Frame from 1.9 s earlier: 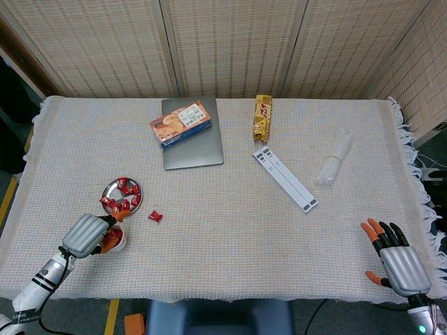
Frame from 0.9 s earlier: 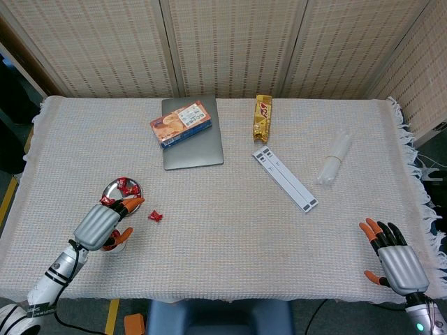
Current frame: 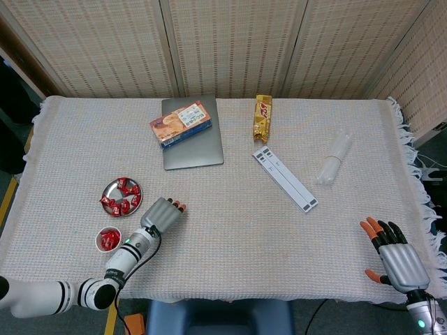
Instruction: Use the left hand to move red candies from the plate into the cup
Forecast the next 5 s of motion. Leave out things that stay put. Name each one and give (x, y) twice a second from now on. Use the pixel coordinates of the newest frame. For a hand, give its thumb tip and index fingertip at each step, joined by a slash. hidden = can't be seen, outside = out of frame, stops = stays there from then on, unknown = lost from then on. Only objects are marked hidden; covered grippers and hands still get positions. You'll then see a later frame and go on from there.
red wrapped candy: hidden hidden hidden hidden (138, 219) (127, 227) (117, 233) (116, 232) (114, 234) (112, 236) (111, 237)
left robot hand: (166, 220)/(186, 207) (156, 219)/(172, 206) (155, 219)/(167, 208) (153, 219)/(163, 210) (142, 220)/(152, 209) (127, 230)/(137, 216) (118, 236)/(125, 221) (114, 237)/(123, 218) (111, 235)/(126, 211) (113, 217)/(127, 192) (116, 206)/(126, 186)

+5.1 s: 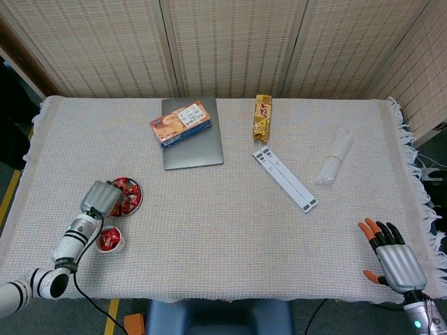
red wrapped candy: hidden hidden hidden hidden (105, 222) (104, 236) (112, 237) stops
left robot hand: (117, 206)/(126, 188) (115, 206)/(121, 191) (112, 205)/(119, 195) (113, 206)/(121, 196) (111, 218)/(116, 208) (107, 239)/(111, 229) (114, 242)/(119, 232) (115, 243)/(123, 230) (115, 240)/(129, 218) (123, 225)/(135, 202) (132, 212)/(141, 192)
right robot hand: (363, 271)/(359, 223) (362, 272)/(357, 224) (362, 273)/(356, 225) (361, 274)/(355, 226) (361, 275)/(354, 227) (360, 277)/(352, 229) (360, 279)/(352, 231) (360, 278)/(353, 230) (360, 277)/(353, 229) stops

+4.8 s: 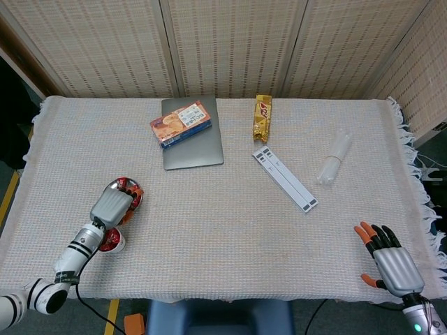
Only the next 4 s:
red wrapped candy: hidden hidden hidden hidden hidden (114, 217) (107, 236) (113, 235) (114, 234)
left robot hand: (132, 213)/(142, 192) (131, 211)/(139, 192) (130, 209)/(135, 193) (129, 209)/(134, 196) (127, 209)/(131, 198) (117, 222)/(121, 210) (110, 239)/(114, 227) (111, 240)/(117, 226) (113, 240)/(123, 221)

